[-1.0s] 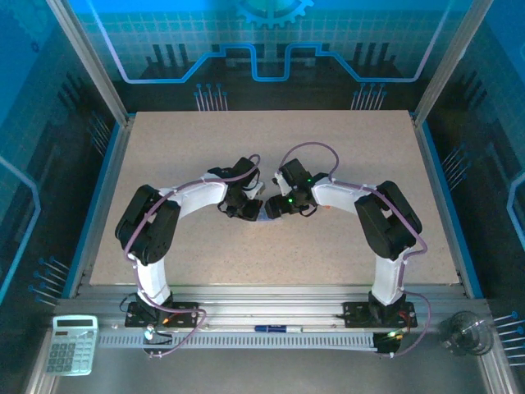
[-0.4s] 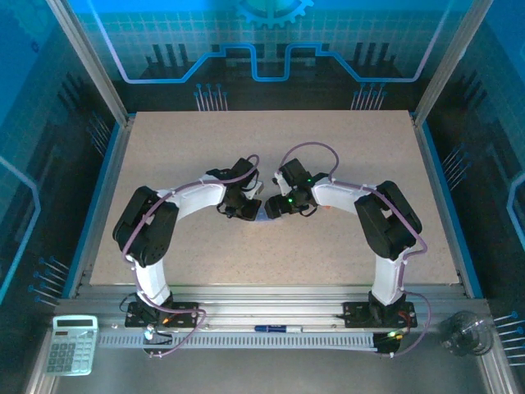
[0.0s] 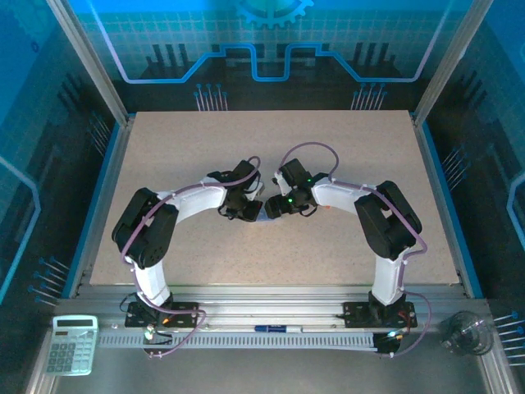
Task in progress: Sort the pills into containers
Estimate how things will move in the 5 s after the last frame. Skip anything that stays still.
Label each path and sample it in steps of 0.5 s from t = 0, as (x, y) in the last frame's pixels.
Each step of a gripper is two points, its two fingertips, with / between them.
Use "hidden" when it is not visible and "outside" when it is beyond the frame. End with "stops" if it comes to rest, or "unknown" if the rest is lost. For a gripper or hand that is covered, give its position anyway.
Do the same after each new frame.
robot's left gripper: (253, 219)/(253, 219) (252, 219)/(252, 219) (252, 219)/(252, 219) (251, 222)/(252, 222) (247, 223)/(248, 223) (239, 187)/(242, 188) (195, 158)/(226, 161) (166, 168)/(198, 169) (167, 186)/(197, 186) (172, 186)/(200, 188) (173, 182)/(199, 183)
robot's right gripper: (271, 213)/(289, 208) (271, 213)/(289, 208) (271, 213)/(289, 208) (270, 211)/(288, 206) (270, 211)/(288, 206) (272, 200)/(293, 195) (300, 158)/(327, 156) (361, 166)/(389, 175) (360, 183)/(389, 188) (348, 187)/(376, 187) (344, 183)/(372, 182)

